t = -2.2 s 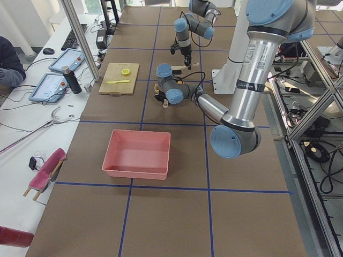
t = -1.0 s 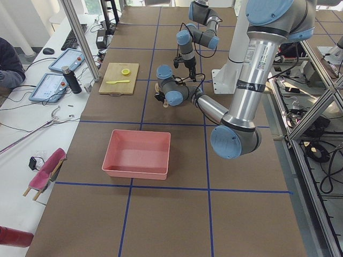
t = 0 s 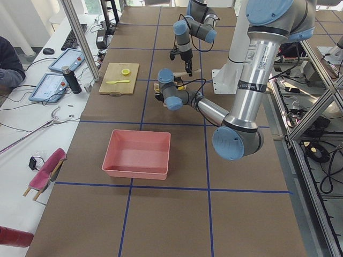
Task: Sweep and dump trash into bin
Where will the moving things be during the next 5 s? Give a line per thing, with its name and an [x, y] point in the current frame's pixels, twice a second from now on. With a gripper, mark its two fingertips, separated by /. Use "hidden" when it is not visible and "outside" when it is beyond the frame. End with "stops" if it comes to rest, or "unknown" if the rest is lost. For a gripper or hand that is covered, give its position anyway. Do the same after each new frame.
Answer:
beige hand brush with black bristles: [184, 75] [185, 71] [186, 68] [186, 66] [182, 68] [178, 71] [175, 73] [175, 73] [174, 76] [173, 78] [174, 79]
robot's right gripper: [192, 78]/[193, 76] [192, 66]/[192, 64] [198, 64]/[198, 62] [201, 68]/[201, 66] [198, 74]/[199, 71] [192, 76]/[192, 74] [186, 76]/[186, 74] [188, 75]/[188, 72] [187, 79]/[187, 77] [187, 81]/[187, 79] [188, 82]/[188, 79]

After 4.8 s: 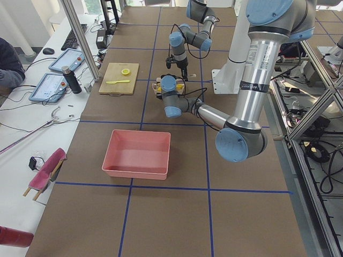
beige hand brush with black bristles: [174, 79] [174, 79] [175, 79] [176, 79] [176, 79] [176, 78] [177, 77] [174, 71] [171, 65] [171, 62] [173, 61]
robot's left gripper: [167, 99]/[168, 99] [168, 97]/[168, 97] [167, 97]/[168, 97] [167, 97]/[168, 97] [167, 96]/[168, 96] [167, 96]/[168, 96] [167, 96]/[167, 96] [167, 97]/[167, 97] [165, 97]/[169, 97] [159, 92]/[168, 92] [158, 95]/[171, 95]
robot's right gripper: [187, 81]/[187, 79] [189, 82]/[189, 80] [189, 83]/[189, 81] [190, 82]/[190, 80] [190, 82]/[190, 80] [191, 80]/[191, 78] [191, 79]/[191, 77] [188, 73]/[188, 71] [185, 66]/[185, 64] [185, 62]/[185, 60] [186, 62]/[186, 60]

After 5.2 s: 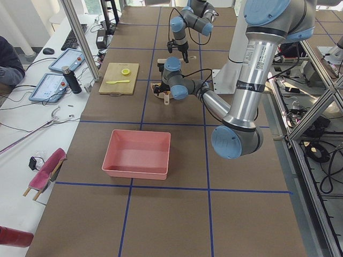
beige hand brush with black bristles: [174, 61] [176, 63] [178, 64] [178, 65] [178, 65] [178, 64] [177, 64] [177, 64] [177, 64] [177, 64] [177, 53]
beige dustpan: [167, 91] [167, 91] [167, 91] [167, 91] [167, 91] [167, 91] [167, 91] [166, 91] [166, 91] [165, 91] [158, 90]
yellow corn cob: [167, 86] [167, 86] [167, 86] [167, 86] [167, 86] [167, 86] [167, 86] [166, 86] [165, 86] [164, 86] [157, 85]
tan ginger root: [162, 85] [162, 85] [162, 85] [162, 85] [162, 85] [162, 85] [162, 85] [162, 85] [162, 84] [161, 84] [154, 82]
robot's left gripper: [158, 95]/[172, 94] [161, 97]/[174, 97] [162, 97]/[175, 97] [162, 100]/[174, 101] [163, 102]/[172, 102] [166, 102]/[169, 102] [167, 102]/[169, 102] [168, 102]/[169, 102] [169, 101]/[169, 101] [170, 101]/[170, 101] [169, 97]/[170, 97]

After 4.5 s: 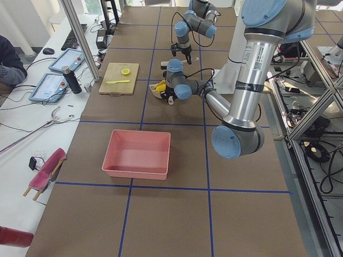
beige hand brush with black bristles: [177, 64] [177, 53] [176, 43] [175, 35] [173, 28] [173, 30] [173, 33] [174, 35] [174, 37] stops
beige dustpan: [165, 91] [158, 90] [151, 89] [144, 96] [136, 106] [136, 122] [136, 140] [135, 149] [133, 155] [132, 162] [132, 153]
yellow corn cob: [164, 86] [157, 85] [151, 84] [144, 91] [137, 100] [137, 117] [137, 134] [136, 142] [136, 147] [135, 153] hidden
tan ginger root: [161, 84] [154, 82] [147, 81] [140, 87] [133, 96] [133, 111] [133, 128] [133, 136] [131, 142] [130, 148] [126, 151]
yellow-brown potato: hidden hidden [158, 86] [154, 93] [148, 101] [149, 117] [150, 134] hidden hidden hidden hidden
robot's left gripper: [170, 101]/[170, 101] [169, 97]/[169, 97] [160, 100]/[161, 100] [151, 107]/[151, 107] [152, 120]/[152, 120] [157, 140]/[157, 140] [156, 155]/[157, 154] [158, 167]/[158, 167] [151, 169]/[151, 169] [144, 175]/[144, 175] [128, 166]/[128, 166]
robot's right gripper: [191, 65]/[190, 62] [193, 59]/[192, 56] [192, 45]/[192, 42] [189, 33]/[188, 31] [187, 29]/[187, 27] [188, 30]/[187, 28] [186, 34]/[186, 33] [187, 37]/[187, 36] [187, 39]/[187, 38] [185, 39]/[185, 36] [174, 31]/[174, 26]

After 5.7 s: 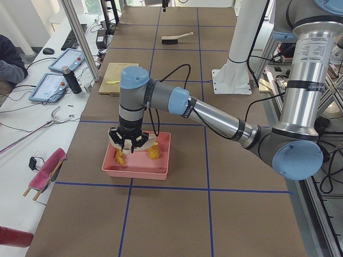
beige dustpan: [133, 141] [142, 109] [150, 98] [158, 89] [168, 89] [171, 90] stops
robot's left gripper: [127, 154]/[128, 154] [133, 121]/[134, 121] [151, 102]/[151, 102] [163, 99]/[163, 99] [166, 100]/[166, 100] [165, 99]/[165, 99] [169, 99]/[169, 99] [166, 99]/[172, 100] [158, 97]/[171, 99] [143, 123]/[158, 120] [144, 153]/[157, 141]
robot's right gripper: [166, 14]/[168, 9] [168, 6]/[169, 1] [169, 6]/[171, 1] [168, 7]/[170, 3] stops

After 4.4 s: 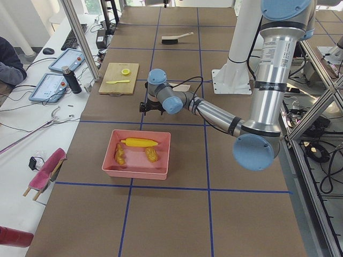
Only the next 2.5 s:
robot's left gripper: [146, 114]/[161, 114] [142, 146]/[156, 136] [148, 162]/[157, 147] [153, 171]/[160, 154] [159, 180]/[165, 163] [158, 183]/[161, 165]

